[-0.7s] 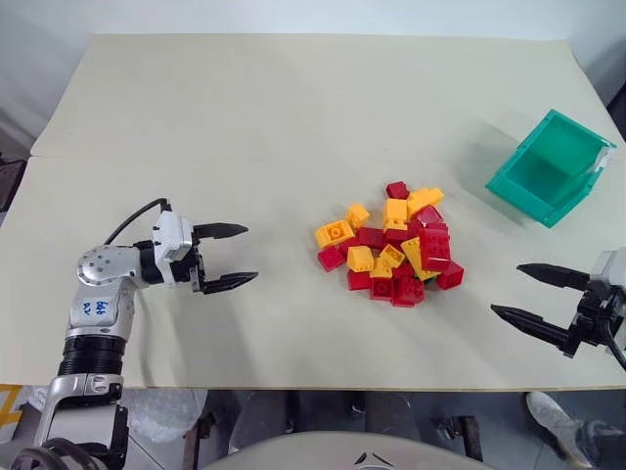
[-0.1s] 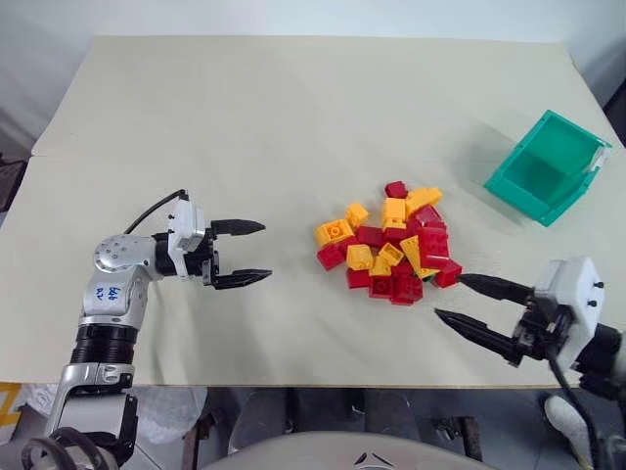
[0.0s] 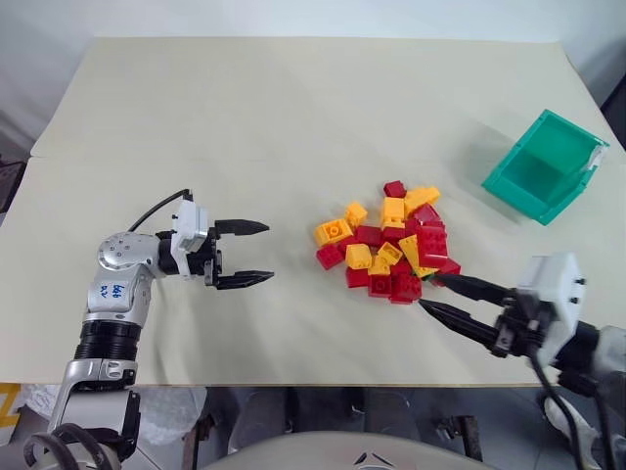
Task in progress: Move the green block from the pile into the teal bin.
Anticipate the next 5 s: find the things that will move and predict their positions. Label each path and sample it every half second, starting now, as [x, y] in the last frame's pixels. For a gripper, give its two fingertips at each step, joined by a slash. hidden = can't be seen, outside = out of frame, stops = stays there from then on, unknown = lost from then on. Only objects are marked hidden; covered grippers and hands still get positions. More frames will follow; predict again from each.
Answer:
green block: [426, 268] [426, 267] [426, 265] [425, 264] [425, 263] [422, 260] [420, 258] [419, 256] [435, 237] [496, 187] [552, 155]
large rounded red block: [434, 248] [454, 225] [473, 202] [481, 193] [480, 192] [475, 190] [470, 189] [463, 188] [470, 188] [482, 189] [481, 188]
long yellow block: [421, 258] [431, 241] [442, 224] [446, 217] [445, 216] [440, 214] [434, 212] [428, 210] [434, 206] [442, 202] [434, 204]
small red block: [447, 272] [448, 272] [449, 272] [449, 271] [448, 269] [445, 267] [444, 271] [445, 279] [452, 285] [463, 288] [463, 288]
red studded block: [408, 288] [409, 288] [410, 288] [411, 288] [410, 286] [407, 284] [401, 280] [393, 274] [399, 272] [409, 273] [409, 273]
left gripper: [270, 228]/[275, 274] [279, 228]/[281, 276] [288, 227]/[286, 277] [293, 225]/[292, 275] [297, 222]/[295, 272] [296, 230]/[294, 281] [293, 234]/[292, 286] [294, 231]/[294, 283] [299, 223]/[301, 275] [329, 195]/[335, 246] [365, 164]/[377, 212]
right gripper: [433, 276]/[418, 301] [432, 265]/[423, 281] [431, 254]/[428, 261] [496, 274]/[483, 292] [515, 271]/[488, 309] [444, 243]/[422, 278] [426, 240]/[407, 272] [419, 241]/[401, 271] [433, 227]/[418, 250] [496, 181]/[480, 201] [547, 146]/[527, 163]

